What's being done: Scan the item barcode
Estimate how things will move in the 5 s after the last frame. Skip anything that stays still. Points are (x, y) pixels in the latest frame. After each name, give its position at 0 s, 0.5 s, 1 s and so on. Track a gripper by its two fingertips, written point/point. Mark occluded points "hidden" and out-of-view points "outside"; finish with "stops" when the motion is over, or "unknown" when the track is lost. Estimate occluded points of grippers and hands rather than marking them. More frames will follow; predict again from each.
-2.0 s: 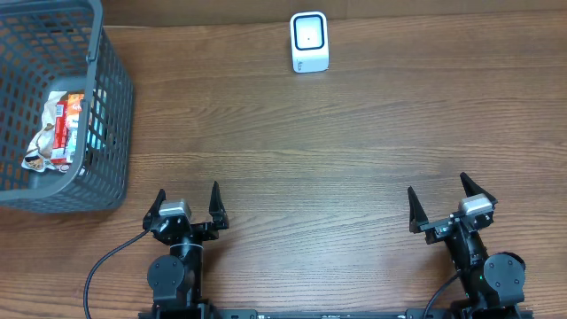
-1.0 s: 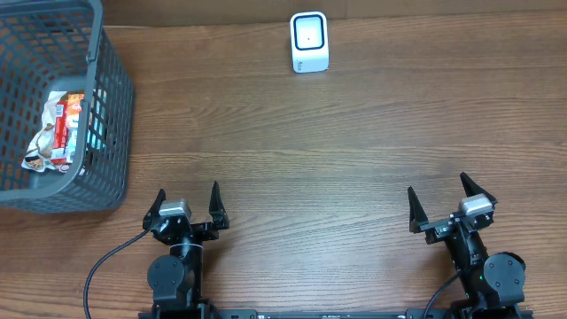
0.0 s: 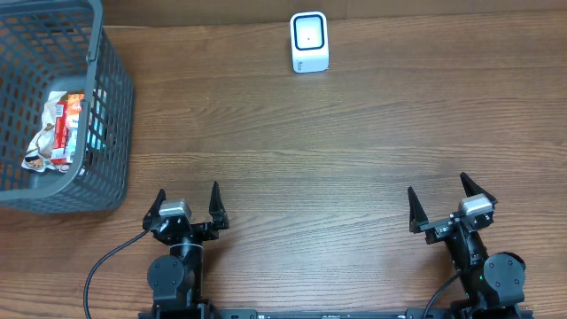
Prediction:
robot's left gripper: (167, 190)/(213, 185) (167, 190)/(213, 185) (167, 190)/(213, 185) (167, 190)/(213, 185) (167, 190)/(213, 185) (167, 190)/(213, 185) (167, 190)/(213, 185) (167, 190)/(213, 185) (170, 189)/(215, 185) (182, 194)/(226, 193) (169, 204)/(215, 199)

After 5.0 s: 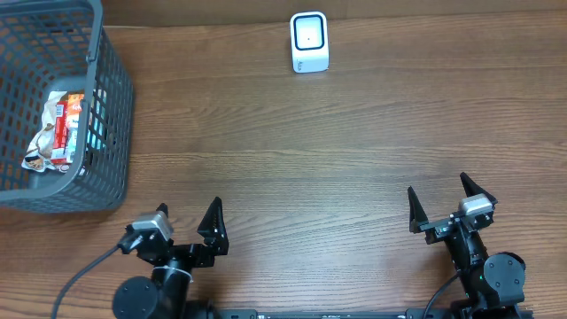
robot's left gripper: (169, 204)/(215, 199) (181, 182)/(228, 180) (169, 116)/(217, 113) (59, 81)/(110, 60) outside/(35, 111) outside/(28, 106) outside/(41, 119) (6, 154)/(51, 125) (17, 145)/(63, 121) (44, 132)/(86, 116) (63, 125)/(101, 113)

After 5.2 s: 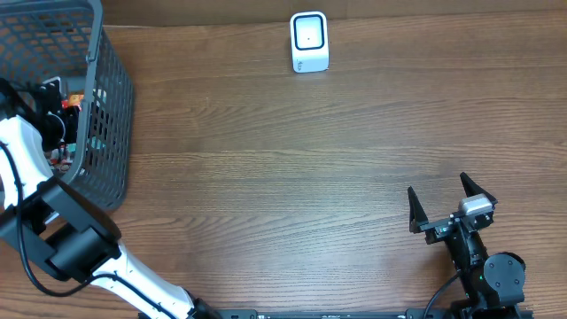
small orange packet: (76, 110) (77, 108) (59, 94) (30, 74) (49, 52) (114, 49) hidden hidden hidden hidden hidden
teal wipes packet: (83, 131) hidden hidden (40, 79) (58, 52) (152, 55) (280, 92) (348, 122) (381, 142) (379, 147) (378, 150)
robot's left gripper: (73, 130)/(109, 119) (88, 134)/(110, 126) (86, 134)/(106, 128) (25, 97)/(52, 90) outside/(21, 50) (148, 78)/(178, 72) (262, 100)/(288, 97) (350, 133)/(373, 136) (362, 153)/(384, 157) (360, 158)/(385, 163) (357, 160)/(391, 167)

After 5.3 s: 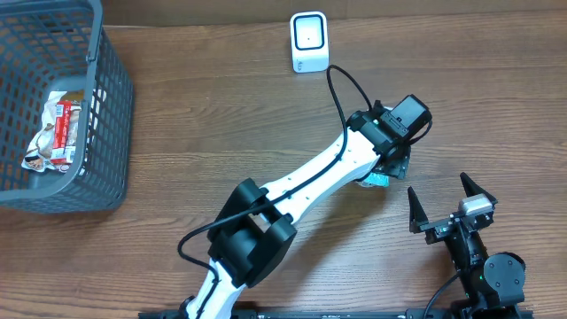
robot's left gripper: (357, 156)/(394, 164) (341, 121)/(379, 127) (354, 128)/(369, 132) (355, 138)/(371, 143) (356, 143)/(368, 147) (364, 146)/(367, 148) (368, 143)/(368, 143) (359, 126)/(364, 127) (363, 136)/(376, 141) (360, 139)/(374, 144) (361, 143)/(376, 149)

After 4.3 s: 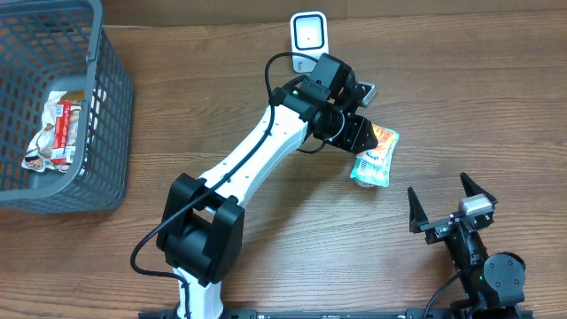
small orange packet: (378, 144) (378, 144) (378, 144) (379, 143) (357, 134) (312, 134) (285, 150) (284, 158) (282, 162) (280, 166) (270, 170)
robot's left gripper: (360, 139)/(373, 143) (359, 142)/(374, 147) (363, 145)/(375, 149) (370, 147)/(370, 147) (357, 138)/(357, 138) (300, 137)/(300, 137) (282, 148)/(282, 148) (282, 164)/(282, 164) (281, 165)/(281, 165) (279, 168)/(283, 169) (280, 161)/(296, 164)

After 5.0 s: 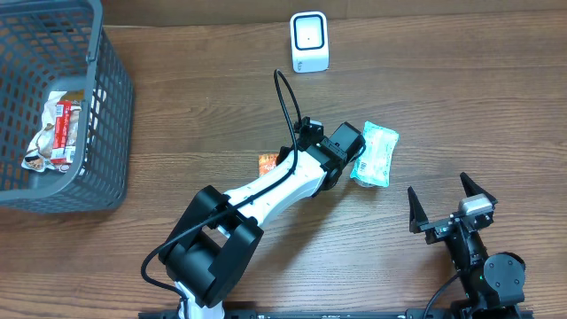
robot's left gripper: (280, 161)/(296, 164) (262, 150)/(280, 148) (260, 172)/(270, 171) (265, 173)/(274, 172) (259, 174)/(259, 174) (264, 177)/(264, 177) (258, 177)/(262, 179) (259, 166)/(279, 175) (252, 166)/(277, 170) (261, 176)/(280, 180) (260, 174)/(279, 178)

